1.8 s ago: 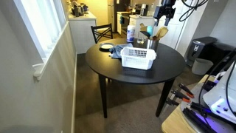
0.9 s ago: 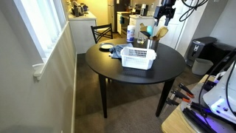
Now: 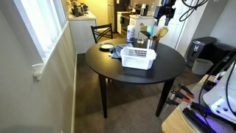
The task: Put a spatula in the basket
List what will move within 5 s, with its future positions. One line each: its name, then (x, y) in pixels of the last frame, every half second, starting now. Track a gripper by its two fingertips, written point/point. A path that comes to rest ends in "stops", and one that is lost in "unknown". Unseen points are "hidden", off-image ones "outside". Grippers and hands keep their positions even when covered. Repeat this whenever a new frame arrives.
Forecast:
wooden spatula: (147, 35) (147, 35) (147, 35) (147, 35) (147, 35) (147, 35) (147, 35) (147, 35) (148, 35) (149, 33) (150, 26)
gripper: (166, 26)/(156, 26) (166, 26)/(157, 27) (166, 25)/(157, 25) (157, 23)/(150, 24) (153, 22)/(148, 23) (154, 19)/(149, 21) (149, 21)/(144, 23) (147, 25)/(142, 27) (145, 25)/(143, 26) (148, 23)/(147, 23) (150, 16)/(149, 16)

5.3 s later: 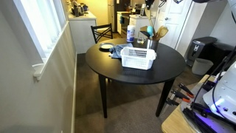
wooden spatula: (150, 21) (144, 14) (141, 9) (135, 7) (132, 14) (132, 28) (133, 38) (134, 47) (132, 56) stops
gripper: (149, 9)/(148, 10) (142, 1)/(142, 1) outside outside outside (130, 16)/(130, 16) (127, 30)/(127, 30) (130, 38)/(130, 38) (136, 36)/(134, 37) (142, 29)/(138, 31) (142, 29)/(138, 31)

